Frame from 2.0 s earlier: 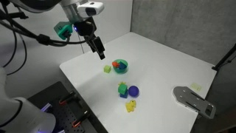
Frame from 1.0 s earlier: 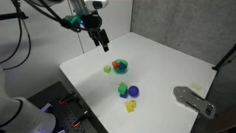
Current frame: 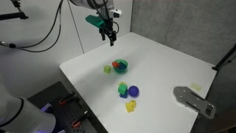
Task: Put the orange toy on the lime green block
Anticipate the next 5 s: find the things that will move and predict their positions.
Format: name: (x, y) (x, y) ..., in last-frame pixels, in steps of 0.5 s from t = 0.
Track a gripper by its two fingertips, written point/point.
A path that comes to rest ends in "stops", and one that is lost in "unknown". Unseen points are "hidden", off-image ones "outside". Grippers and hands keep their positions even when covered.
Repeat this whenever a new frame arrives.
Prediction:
orange toy: (116, 65) (116, 65) (116, 65) (116, 65) (116, 65) (116, 65) (116, 65) (116, 65) (116, 61) (116, 58) (117, 54)
gripper: (112, 46)/(104, 41) (114, 54)/(108, 48) (116, 60)/(111, 54) (117, 61)/(112, 55) (117, 65)/(112, 59) (117, 65)/(112, 59) (117, 66)/(113, 60) (117, 67)/(113, 61) (116, 66)/(114, 62) (116, 62)/(114, 59) (117, 56)/(115, 53)

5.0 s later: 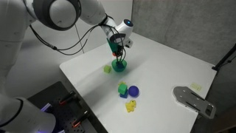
orange toy: (117, 54) (123, 60) (125, 71) (123, 79) (122, 84) stops
gripper: (117, 56)/(115, 53) (124, 60)/(122, 57) (126, 74)/(125, 71) (123, 80)/(122, 78) (121, 85)/(120, 82) (123, 86)/(122, 83) (124, 87)/(122, 82) (128, 87)/(124, 78) (132, 76)/(127, 67) (135, 66)/(128, 58) (130, 59)/(122, 52)

